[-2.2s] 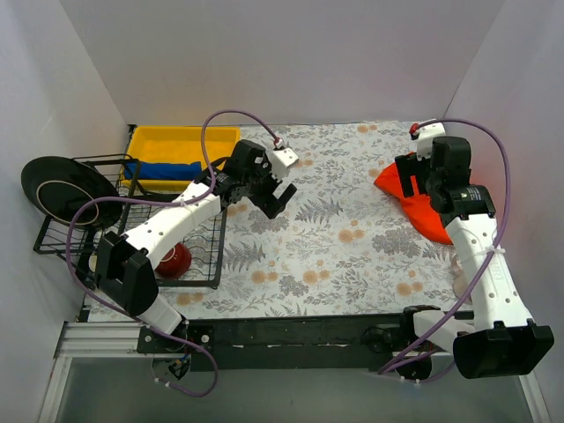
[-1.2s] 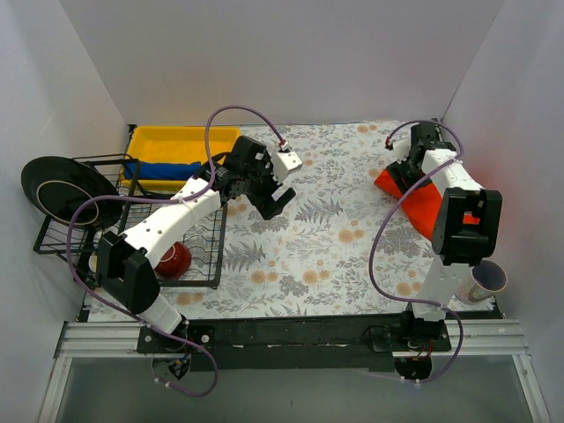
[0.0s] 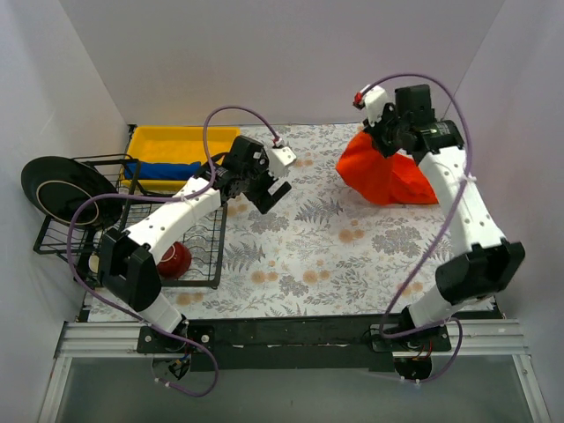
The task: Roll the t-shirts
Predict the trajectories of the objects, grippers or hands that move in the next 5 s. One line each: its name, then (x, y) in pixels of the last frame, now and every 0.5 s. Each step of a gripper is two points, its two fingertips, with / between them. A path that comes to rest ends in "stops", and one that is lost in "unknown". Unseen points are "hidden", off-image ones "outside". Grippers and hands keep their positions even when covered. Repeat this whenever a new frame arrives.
orange t-shirt: (384, 173) (341, 191) (330, 222) (330, 222) (330, 223) (335, 224) (342, 225) stops
robot's left gripper: (256, 180)/(275, 203) (245, 172)/(268, 192) (243, 179)/(266, 198) (243, 183)/(266, 201) (245, 185)/(267, 203) (238, 178)/(263, 194) (241, 175)/(265, 190) (247, 190)/(269, 204) (240, 182)/(264, 197) stops
robot's right gripper: (377, 144)/(377, 144) (390, 171)/(404, 163) (349, 232)/(356, 213) (334, 256)/(335, 236) (334, 247)/(334, 246) (323, 165)/(323, 165) (377, 179)/(387, 170) (320, 242)/(323, 222) (313, 267)/(315, 249) (319, 252)/(321, 245) (317, 238)/(317, 238)

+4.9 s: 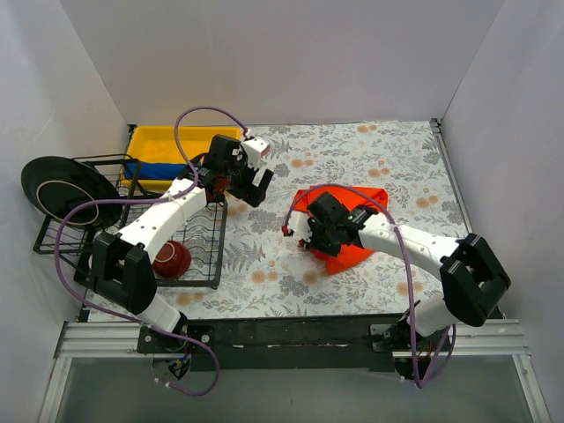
orange t-shirt: (343, 224) (341, 218) (343, 217) (351, 223) (351, 223) (351, 223) (351, 222) (353, 219) (357, 210) (362, 202) (368, 196)
robot's left gripper: (241, 182)/(265, 197) (248, 178)/(272, 192) (253, 175)/(276, 189) (255, 186)/(277, 199) (250, 191)/(271, 206) (247, 193)/(269, 207) (247, 196)/(268, 210) (247, 196)/(269, 210) (248, 191)/(270, 205) (254, 176)/(277, 185) (272, 186)/(273, 186)
robot's right gripper: (322, 249)/(322, 249) (335, 143)/(335, 143) (411, 232)/(415, 227) (380, 192)/(387, 185) (352, 180)/(358, 175) (342, 189)/(348, 183) (342, 186)/(348, 181) (343, 185)/(349, 179) (346, 178)/(346, 178) (369, 146)/(369, 146) (378, 156)/(378, 156)

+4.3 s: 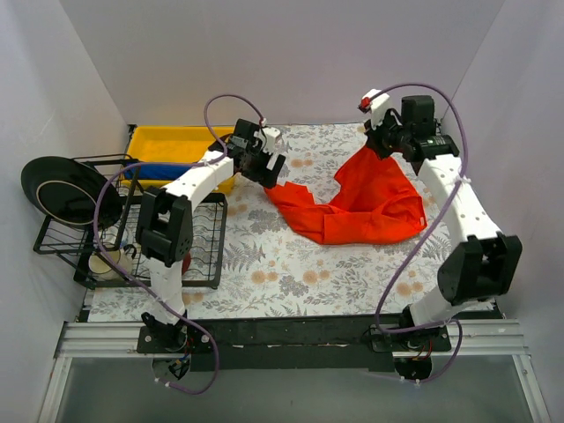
orange t-shirt: (360, 204) (366, 198) (373, 191) (371, 189) (371, 191) (371, 191) (371, 191) (371, 190) (359, 173) (369, 156) (354, 170)
robot's left gripper: (252, 173)/(275, 185) (267, 187)/(275, 190) (264, 153)/(271, 155) (263, 193)/(273, 199) (266, 208)/(271, 221) (275, 196)/(278, 209) (278, 199)/(279, 207) (274, 195)/(274, 196) (268, 131)/(270, 133) (238, 108)/(240, 109) (212, 84)/(215, 86)
robot's right gripper: (367, 144)/(367, 144) (372, 159)/(372, 159) (408, 126)/(408, 126) (408, 118)/(408, 118) (402, 133)/(402, 133) (401, 134)/(401, 134) (398, 137)/(398, 137) (402, 131)/(402, 131) (431, 112)/(431, 112) (484, 77)/(484, 77) (515, 102)/(515, 102)

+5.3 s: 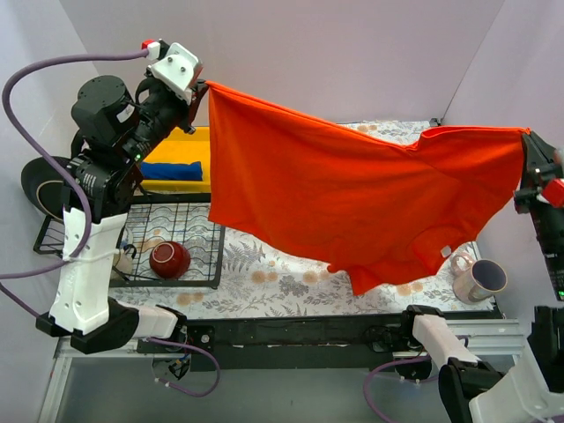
orange t-shirt: (358, 192) (359, 215) (320, 220) (331, 215) (342, 209) (346, 204) (343, 208) (339, 212) (337, 217) stops
robot's left gripper: (204, 81)/(206, 82) (189, 76)/(192, 78) (262, 102)/(264, 104) (277, 135)/(279, 136) (284, 124)/(285, 125) (288, 131)/(289, 133) (282, 134)/(283, 135) (280, 138)/(280, 139) (275, 155)/(276, 156) (266, 154)/(267, 156) (259, 160)/(261, 166)
robot's right gripper: (529, 128)/(529, 128) (531, 147)/(531, 147) (448, 148)/(448, 148) (433, 158)/(433, 158) (440, 146)/(440, 146) (439, 145)/(439, 145) (431, 181)/(431, 181) (423, 208)/(423, 208) (410, 227)/(410, 227) (406, 230)/(406, 230) (393, 243)/(402, 239)

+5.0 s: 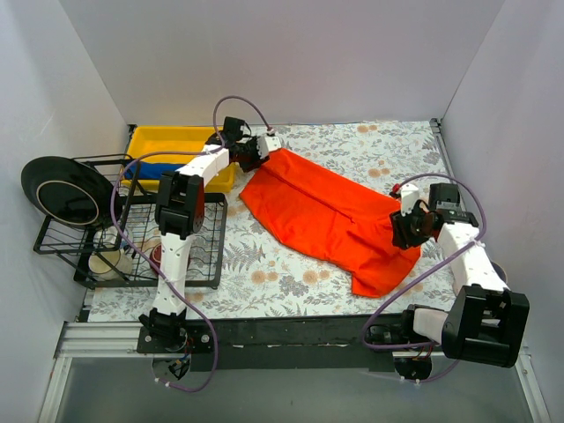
robot's left gripper: (258, 160)/(260, 166) (260, 117)/(271, 129) (272, 151)/(280, 155) (273, 153)/(281, 157) (272, 156)/(281, 160) (260, 162)/(268, 165) (252, 162)/(263, 165) (253, 153)/(267, 157) stops
robot's right gripper: (394, 242)/(403, 237) (404, 211)/(415, 209) (428, 201)/(440, 200) (425, 206)/(440, 213) (418, 213)/(428, 220) (421, 195)/(424, 197) (419, 190)/(427, 194) (418, 181)/(428, 183) (419, 188)/(432, 189) (425, 193)/(438, 195) (428, 192)/(429, 192)

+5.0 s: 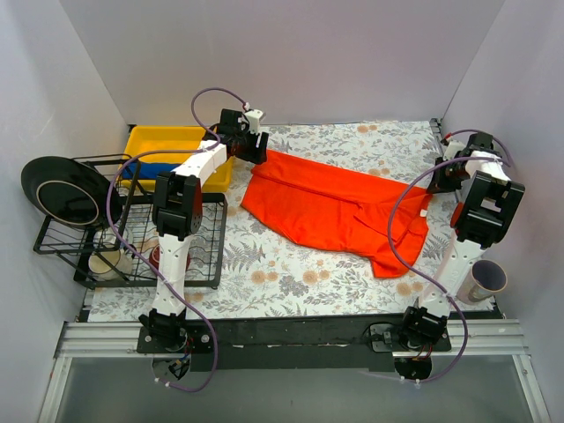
orange t-shirt: (338, 209) (338, 209) (337, 204) (335, 197) (333, 190) (331, 182) (338, 179) (344, 180) (337, 212) (331, 241) (330, 230)
robot's left gripper: (251, 154)/(266, 159) (250, 145)/(269, 150) (257, 148)/(272, 152) (264, 151)/(269, 152) (265, 147)/(266, 147) (246, 115)/(248, 116) (230, 124)/(232, 125) (196, 110)/(199, 111) (201, 125)/(203, 127) (251, 166)/(252, 167) (258, 149)/(259, 150)
robot's right gripper: (428, 192)/(430, 192) (426, 192)/(426, 192) (423, 200)/(423, 200) (424, 200)/(424, 200) (430, 187)/(430, 187) (433, 174)/(433, 174) (472, 130)/(472, 130) (494, 143)/(494, 143) (474, 191)/(474, 191) (428, 222)/(428, 222) (431, 201)/(431, 201)

